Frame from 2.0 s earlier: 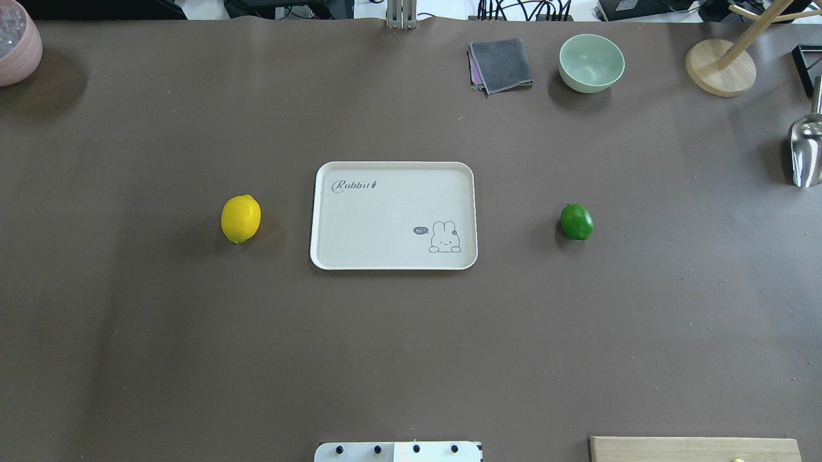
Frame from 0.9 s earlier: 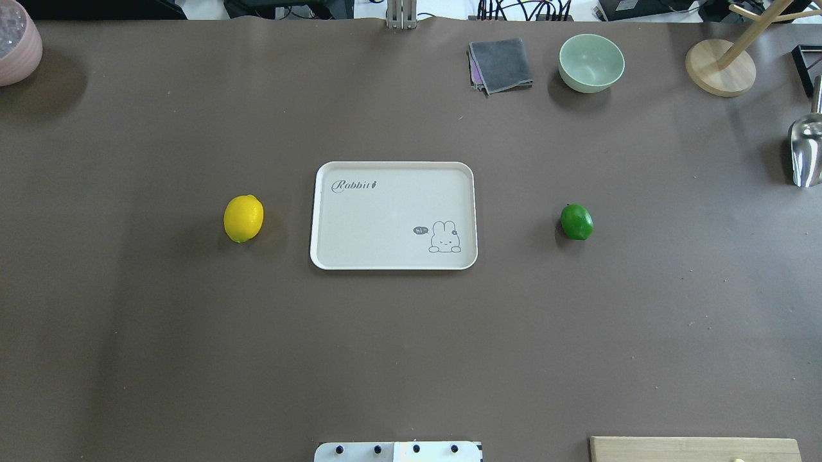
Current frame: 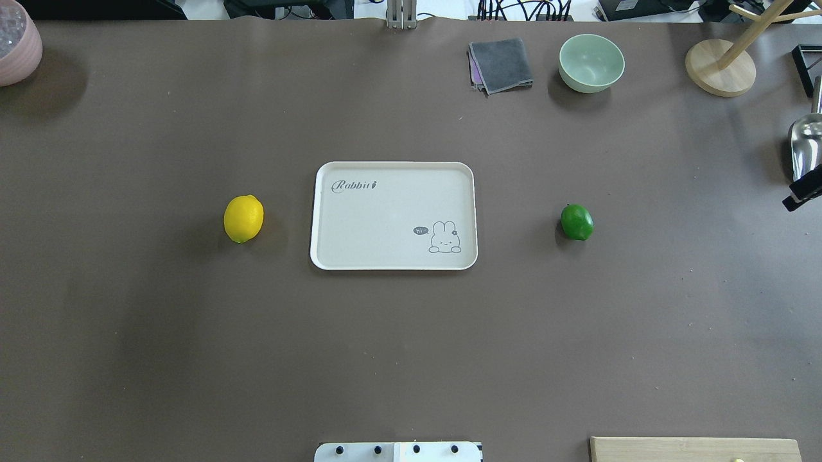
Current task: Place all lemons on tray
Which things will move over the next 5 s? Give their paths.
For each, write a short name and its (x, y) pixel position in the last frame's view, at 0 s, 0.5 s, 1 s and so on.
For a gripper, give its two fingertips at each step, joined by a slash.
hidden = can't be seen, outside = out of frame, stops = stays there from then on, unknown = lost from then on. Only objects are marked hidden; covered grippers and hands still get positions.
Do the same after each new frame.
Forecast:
yellow lemon: (243, 218) (243, 218) (243, 218) (243, 218) (243, 218) (250, 217) (267, 208) (304, 202) (333, 212) (335, 221) (334, 213)
robot's left gripper: outside (42, 192)/(81, 194) (139, 209)/(179, 210) (188, 213)/(227, 212) (217, 226)/(256, 223) (230, 232)/(266, 228) (252, 226)/(277, 222) (297, 216)/(323, 208) (321, 221)/(350, 211) (294, 204)/(334, 190) (207, 165)/(247, 157)
robot's right gripper: (790, 206)/outside (719, 196)/(763, 189) (666, 197)/(710, 190) (648, 203)/(691, 195) (647, 204)/(690, 196) (647, 205)/(690, 197) (647, 205)/(690, 197) (646, 206)/(689, 198) (645, 207)/(688, 198) (633, 199)/(677, 191) (595, 198)/(640, 191)

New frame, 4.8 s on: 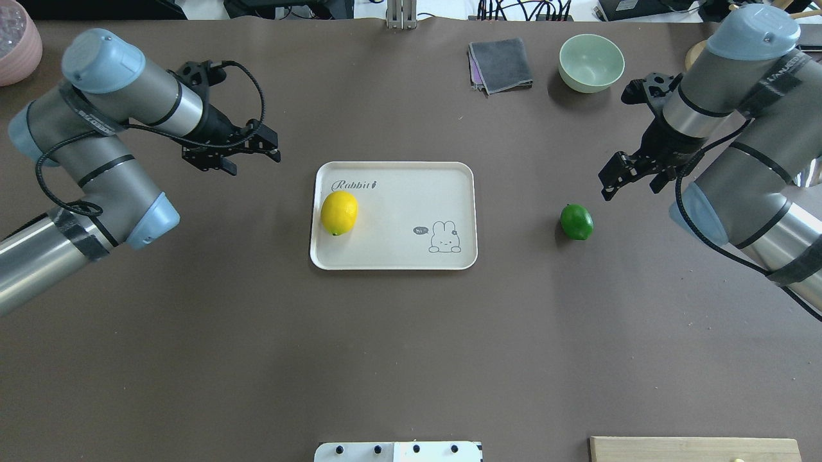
green lemon: (577, 222) (577, 222) (577, 222) (576, 226) (560, 227) (512, 213) (457, 201) (446, 208) (451, 209) stops
robot's left gripper: (237, 172)/(277, 161) (164, 163)/(204, 160) (158, 166)/(197, 163) (158, 166)/(197, 164) (159, 166)/(199, 163) (160, 166)/(200, 163) (161, 165)/(201, 161) (161, 164)/(201, 161) (137, 145)/(177, 140) (60, 106)/(100, 100) outside
robot's right gripper: (608, 196)/(652, 189) (574, 206)/(618, 199) (553, 219)/(594, 213) (557, 231)/(591, 226) (552, 242)/(578, 239) (499, 219)/(526, 218) (438, 210)/(466, 210) (426, 209)/(471, 209) (469, 182)/(514, 185) (560, 93)/(606, 107) (677, 82)/(724, 93)

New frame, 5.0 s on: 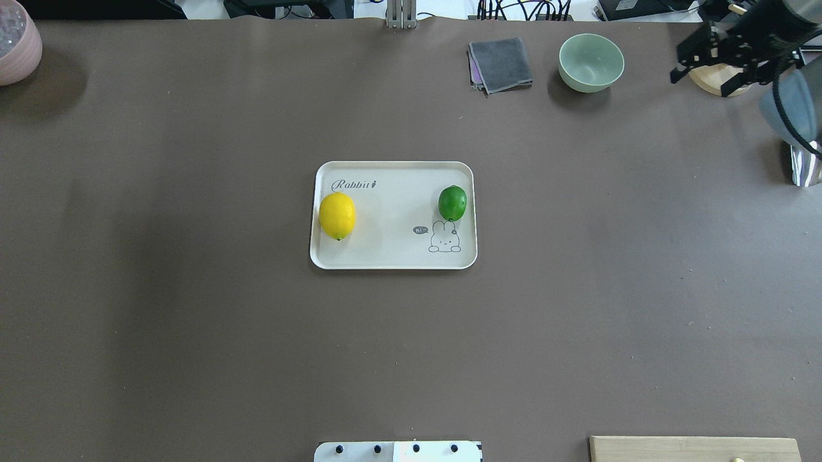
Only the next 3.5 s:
robot's right gripper: (672, 81)/(719, 92) outside outside outside stops

